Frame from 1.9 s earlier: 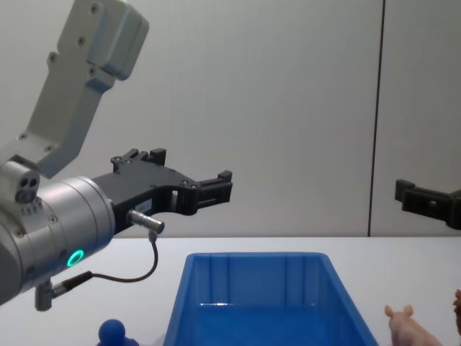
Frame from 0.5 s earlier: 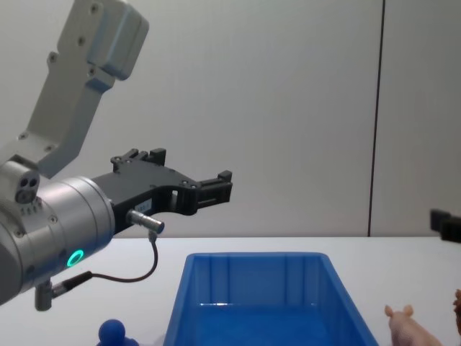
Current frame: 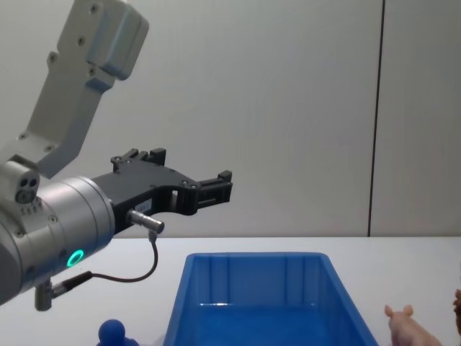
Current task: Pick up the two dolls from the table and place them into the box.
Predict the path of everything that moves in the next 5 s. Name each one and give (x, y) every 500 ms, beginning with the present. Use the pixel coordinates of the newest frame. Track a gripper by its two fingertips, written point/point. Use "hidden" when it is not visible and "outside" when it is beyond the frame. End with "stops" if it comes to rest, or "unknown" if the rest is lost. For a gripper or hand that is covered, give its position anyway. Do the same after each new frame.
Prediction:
brown toy lion: (460, 316) (460, 316) (460, 316) (459, 309) (444, 297) (381, 302) (317, 308) (254, 315) (234, 331) (232, 334) (232, 334)
right gripper: outside outside outside outside outside outside outside (282, 252)/(317, 239) (311, 245)/(361, 229) (366, 261)/(421, 246) (387, 292)/(434, 280)

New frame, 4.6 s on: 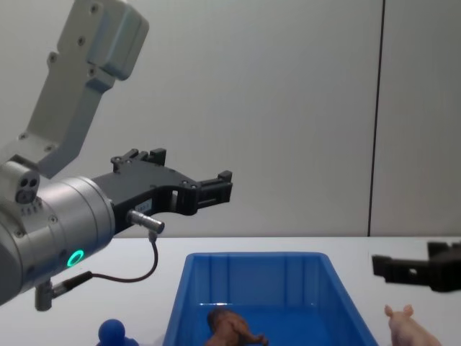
pink toy pig: (413, 335) (413, 335) (413, 335) (408, 321) (394, 267) (342, 240) (258, 313) (255, 320) stops
left gripper: (158, 157)/(225, 182) (158, 157)/(225, 182) (158, 157)/(225, 182) (158, 157)/(225, 182) (158, 157)/(225, 182) (158, 157)/(225, 182) (158, 157)/(225, 182) (158, 157)/(225, 182) (157, 158)/(224, 182) (136, 177)/(203, 202) (100, 209)/(167, 236)
right gripper: (378, 265)/(434, 252) (389, 299)/(434, 288) (400, 333)/(434, 324) (402, 332)/(428, 326) (386, 274)/(411, 267) (343, 230)/(371, 223) (297, 236)/(336, 227) (313, 234)/(366, 222) (356, 238)/(409, 223) (377, 240)/(430, 224) (383, 241)/(436, 224)

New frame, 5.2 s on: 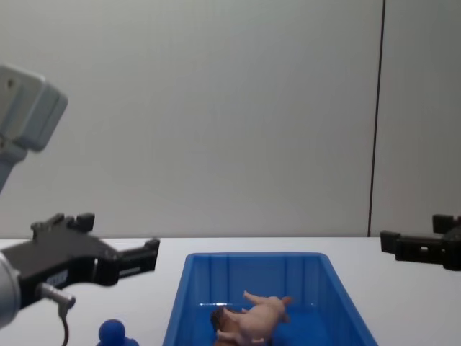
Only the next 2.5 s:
blue toy figure: (115, 340) (115, 340) (115, 340) (121, 315) (126, 290) (130, 270)
left gripper: (86, 222)/(153, 249) (87, 265)/(150, 292) (88, 307)/(148, 334) (99, 288)/(149, 310) (111, 269)/(150, 286) (120, 254)/(151, 267)

